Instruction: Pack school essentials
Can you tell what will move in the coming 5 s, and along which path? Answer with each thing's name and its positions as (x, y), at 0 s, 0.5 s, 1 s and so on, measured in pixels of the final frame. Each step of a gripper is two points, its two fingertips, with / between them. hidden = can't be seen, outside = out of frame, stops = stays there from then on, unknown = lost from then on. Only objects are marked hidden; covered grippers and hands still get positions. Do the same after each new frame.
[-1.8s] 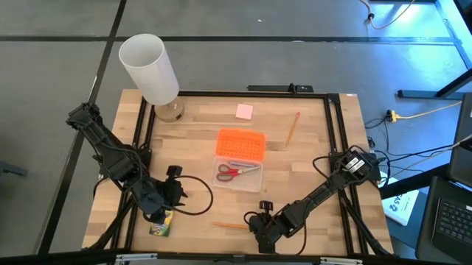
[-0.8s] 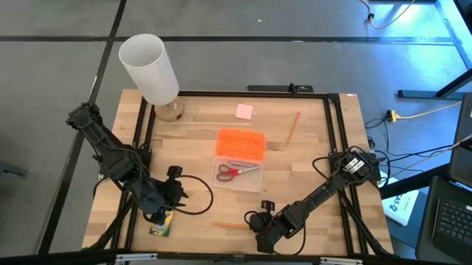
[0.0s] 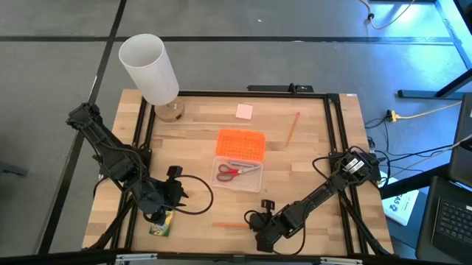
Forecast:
orange pencil: (236, 225) (236, 223) (234, 222) (231, 216) (234, 191) (236, 174) (236, 170) stops
robot's right gripper: (257, 226)/(258, 223) (256, 225)/(256, 223) (253, 224)/(253, 222) (250, 220)/(250, 218) (253, 191)/(253, 189) (258, 171)/(258, 169) (255, 168)/(256, 167) (262, 168)/(263, 166) (255, 166)/(256, 164) stops

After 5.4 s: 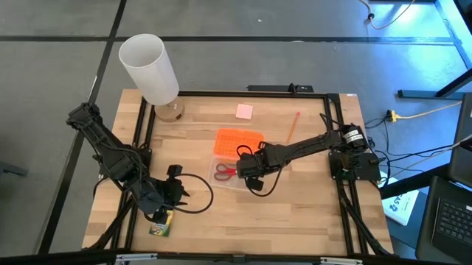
robot's left gripper: (189, 197)/(187, 203) (189, 197)/(187, 203) (197, 177)/(196, 184) (192, 148)/(193, 154) (193, 148)/(194, 154) (193, 148)/(194, 154) (192, 152)/(192, 158) stops
robot's right gripper: (255, 167)/(256, 164) (261, 161)/(262, 157) (272, 131)/(275, 128) (289, 115)/(293, 113) (295, 104)/(299, 103) (296, 103)/(300, 103) (294, 107)/(298, 107) (292, 109)/(298, 110) (291, 105)/(298, 105) (294, 112)/(301, 112) (304, 115)/(311, 114)

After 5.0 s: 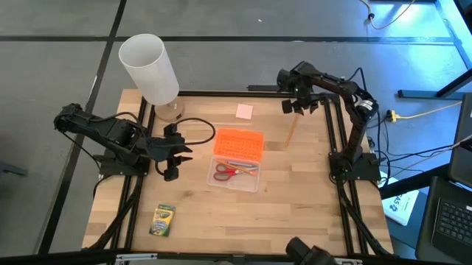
robot's right gripper: (304, 115)/(311, 114) (303, 114)/(310, 113) (298, 110)/(305, 111) (296, 112)/(302, 113) (298, 115)/(303, 116) (297, 112)/(302, 114) (296, 115)/(302, 117) (297, 116)/(301, 117) (298, 116)/(299, 116) (297, 117)/(298, 117) (290, 116)/(292, 115)

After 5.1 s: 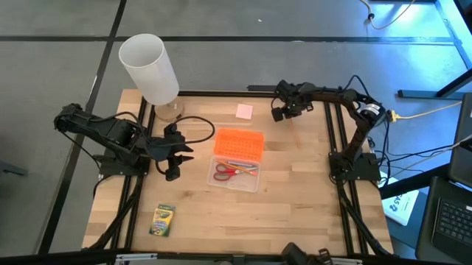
orange pencil: (294, 130) (287, 127) (266, 142) (245, 156) (240, 163) stops
robot's left gripper: (193, 152)/(194, 158) (193, 152)/(194, 158) (193, 151)/(194, 157) (193, 150)/(194, 156) (193, 149)/(194, 155) (193, 149)/(194, 155) (193, 149)/(194, 155) (193, 149)/(194, 155) (193, 149)/(194, 155) (184, 148)/(187, 153) (178, 181)/(182, 185)
robot's right gripper: (288, 116)/(290, 115) (275, 113)/(276, 112) (244, 135)/(245, 133) (224, 151)/(224, 149) (223, 156)/(224, 154) (224, 159)/(225, 157) (224, 157)/(225, 154) (224, 157)/(225, 153) (229, 147)/(229, 144) (239, 136)/(239, 132) (239, 145)/(239, 144)

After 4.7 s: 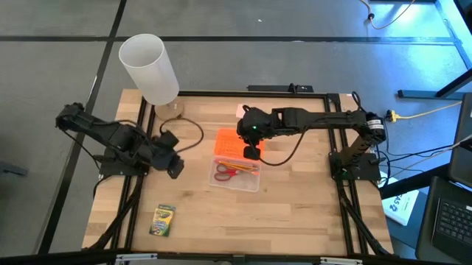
robot's left gripper: (181, 158)/(184, 162) (177, 193)/(180, 197) (164, 212)/(166, 216) (164, 213)/(166, 218) (163, 213)/(166, 217) (159, 211)/(167, 217) (155, 214)/(171, 223) (151, 218)/(169, 225) (152, 218)/(170, 224) (155, 218)/(173, 225) (157, 217)/(175, 225)
robot's right gripper: (240, 138)/(240, 135) (239, 150)/(239, 149) (243, 178)/(242, 177) stops

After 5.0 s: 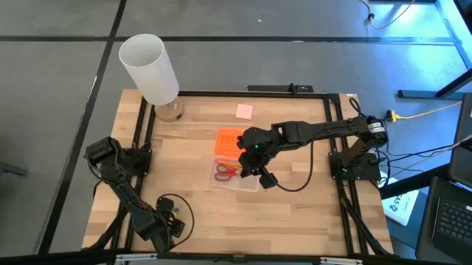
yellow and green crayon box: (164, 220) (165, 220) (168, 219) (177, 211) (190, 194) (210, 184) (221, 177) (230, 176) stops
robot's left gripper: (157, 217)/(175, 225) (158, 218)/(174, 224) (160, 217)/(174, 223) (171, 210)/(183, 218) (186, 191)/(195, 203) (213, 178)/(213, 194) (219, 169)/(217, 185) (225, 163)/(222, 179) (231, 167)/(228, 182) stops
robot's right gripper: (242, 178)/(241, 177) (242, 178)/(241, 177) (242, 178)/(241, 177) (242, 178)/(241, 177) (242, 178)/(241, 177) (242, 178)/(241, 177) (244, 165)/(244, 164) (261, 147)/(261, 145) stops

